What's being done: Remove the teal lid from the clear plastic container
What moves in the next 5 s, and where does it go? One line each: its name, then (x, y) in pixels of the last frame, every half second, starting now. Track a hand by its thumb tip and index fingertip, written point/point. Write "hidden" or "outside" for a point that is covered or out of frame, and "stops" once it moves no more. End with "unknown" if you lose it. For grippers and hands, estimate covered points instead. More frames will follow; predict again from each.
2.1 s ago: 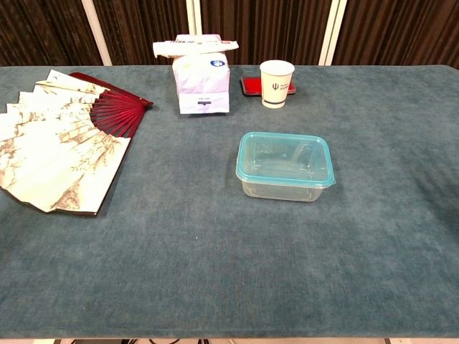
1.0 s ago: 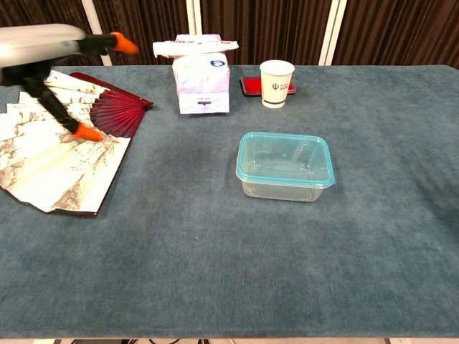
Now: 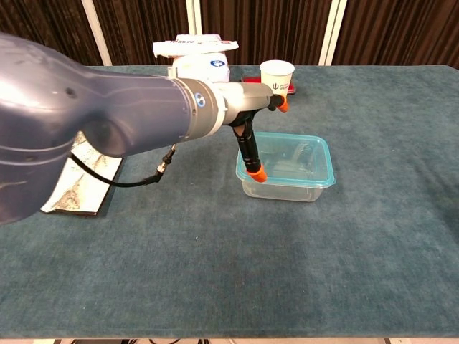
teal plastic lid: (285, 159) (291, 161) (296, 159) (298, 156) (301, 152) (306, 173) (305, 185) (307, 183) (306, 176) (302, 170) (302, 168)
clear plastic container: (284, 168) (290, 168) (295, 165) (297, 161) (300, 158) (305, 178) (305, 190) (305, 189) (304, 183) (301, 176) (301, 174)
left robot hand: (264, 180)/(285, 110) (281, 193)/(301, 123) (287, 199)/(306, 127) (287, 195)/(310, 123) (288, 190)/(316, 119) (283, 207)/(333, 142) (277, 218)/(337, 156) (283, 217)/(334, 155) (286, 212)/(331, 150) (284, 205)/(326, 143) (285, 204)/(326, 140)
right robot hand: outside outside outside outside outside outside (406, 191)/(397, 101) (360, 191)/(356, 103) (352, 196)/(349, 110) (353, 203)/(349, 118) (347, 208)/(343, 123)

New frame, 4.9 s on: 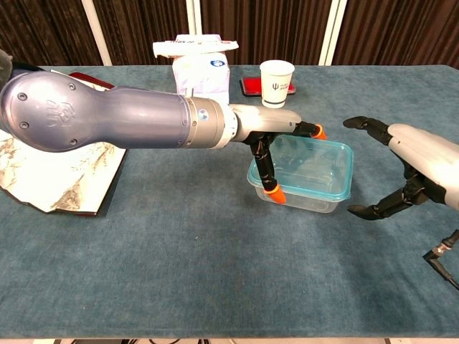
teal plastic lid: (301, 167) (307, 171) (306, 173) (307, 173) (306, 169) (307, 173) (309, 173) (307, 172) (306, 170) stops
clear plastic container: (300, 173) (306, 178) (305, 179) (305, 180) (304, 176) (306, 179) (308, 180) (306, 180) stops
left robot hand: (284, 203)/(325, 140) (289, 207)/(331, 143) (289, 209)/(330, 145) (290, 209)/(330, 145) (289, 205)/(328, 141) (290, 209)/(329, 145) (293, 209)/(331, 145) (291, 209)/(329, 146) stops
right robot hand: (349, 209)/(344, 123) (343, 206)/(342, 123) (342, 207)/(344, 124) (343, 209)/(345, 126) (343, 210)/(344, 128) (343, 208)/(347, 125) (341, 206)/(350, 125) (339, 202)/(351, 120) (337, 198)/(352, 115) (336, 194)/(353, 109) (335, 194)/(350, 105)

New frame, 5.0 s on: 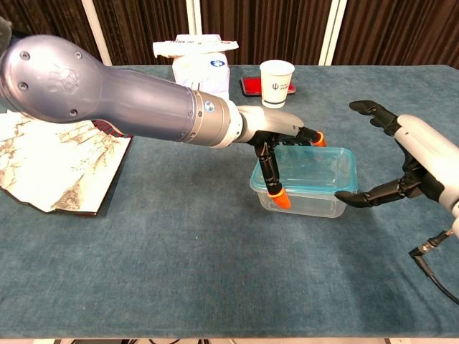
teal plastic lid: (304, 169) (302, 169) (301, 167) (299, 166) (300, 164) (304, 162) (306, 158) (305, 153) (309, 144) (321, 121) (353, 91)
left robot hand: (288, 208)/(324, 148) (286, 208)/(321, 148) (285, 207)/(319, 147) (283, 207)/(318, 147) (283, 208)/(319, 147) (286, 209)/(325, 146) (284, 207)/(328, 142) (278, 201)/(322, 137) (277, 186)/(319, 126) (275, 161)/(318, 97) (256, 130)/(292, 62)
right robot hand: (335, 194)/(350, 105) (331, 190)/(347, 98) (330, 187)/(346, 95) (329, 184)/(345, 92) (327, 174)/(346, 84) (332, 166)/(346, 86) (340, 168)/(346, 115) (339, 163)/(346, 153) (332, 160)/(345, 156) (337, 145)/(354, 145) (366, 114)/(384, 114)

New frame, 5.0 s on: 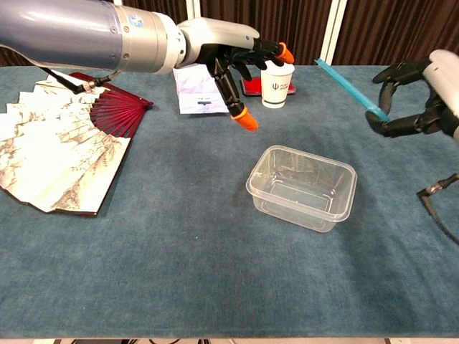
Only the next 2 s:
teal plastic lid: (353, 91) (432, 82) (458, 139) (458, 178) (458, 179)
left robot hand: (256, 130)/(292, 62) (204, 108)/(241, 37) (131, 126)/(167, 50) (48, 148)/(72, 63) (0, 154)/(4, 66)
right robot hand: (366, 114)/(384, 114) (447, 101)/(458, 99) outside outside outside

